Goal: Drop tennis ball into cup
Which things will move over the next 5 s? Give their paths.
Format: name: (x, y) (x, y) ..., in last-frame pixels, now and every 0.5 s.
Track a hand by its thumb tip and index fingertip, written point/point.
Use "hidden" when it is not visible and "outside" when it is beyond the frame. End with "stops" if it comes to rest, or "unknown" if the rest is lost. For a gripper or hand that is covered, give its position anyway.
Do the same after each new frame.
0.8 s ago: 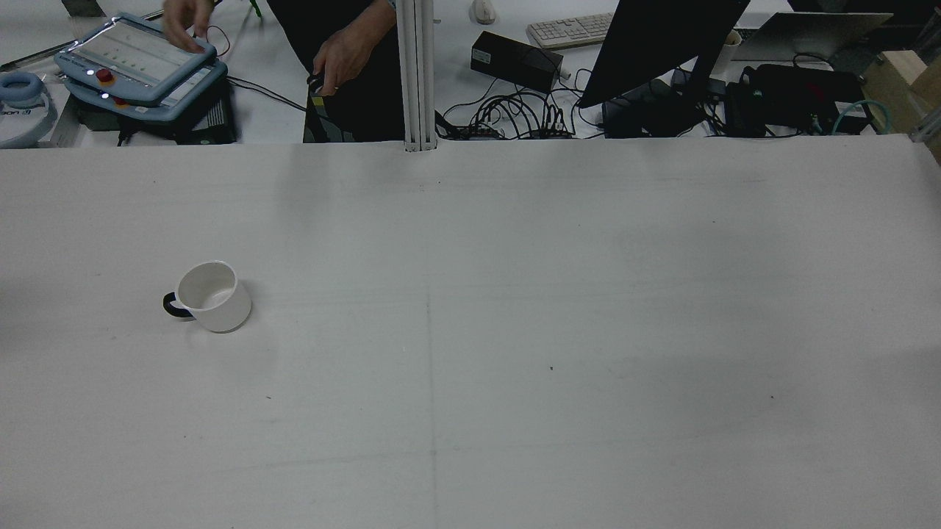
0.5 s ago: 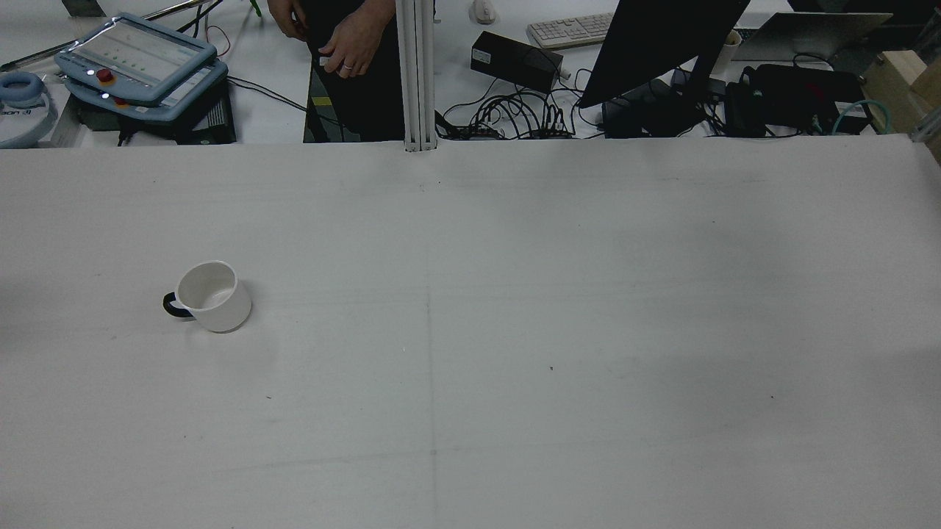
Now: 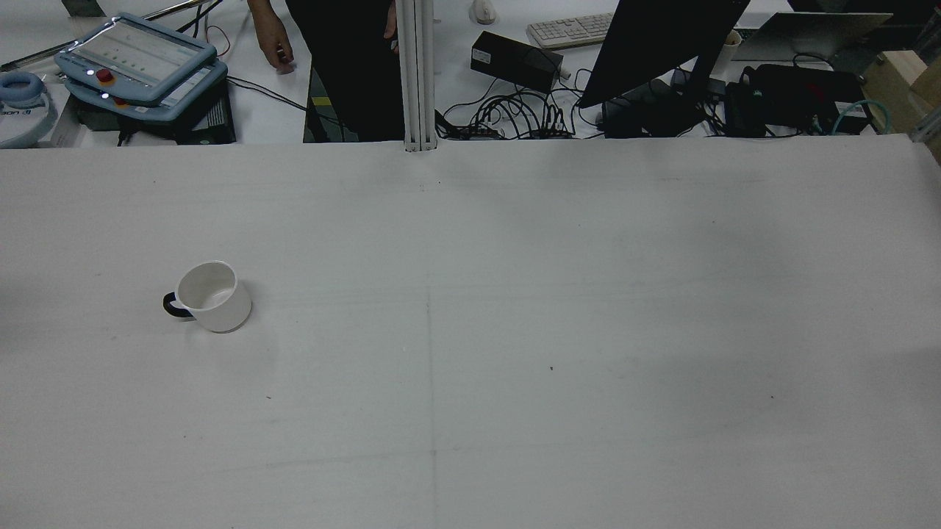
yellow tennis ball: hidden hidden hidden hidden hidden (93, 231) (138, 232) (185, 236) (198, 254) (205, 276) (211, 299)
five-fingered robot hand: outside outside outside outside outside (134, 256)/(141, 231) (179, 261)/(185, 233) (225, 269)/(231, 239) (226, 272)/(236, 231) (214, 275)/(230, 218) (203, 277)/(224, 204)
human hand on the left: (291, 60)/(285, 71) (302, 60)/(300, 72) (307, 60)/(306, 72) (312, 56)/(308, 69) (319, 61)/(315, 74) (324, 59)/(320, 73) (318, 57)/(316, 71) (299, 63)/(293, 72) (293, 66)/(285, 72) stops
human hand on the right: (385, 37)/(396, 51) (426, 43)/(428, 58) (436, 50)/(436, 63) (437, 54)/(438, 66) (441, 43)/(446, 56) (448, 39)/(456, 52) (442, 46)/(445, 59) (439, 52)/(435, 64) stops

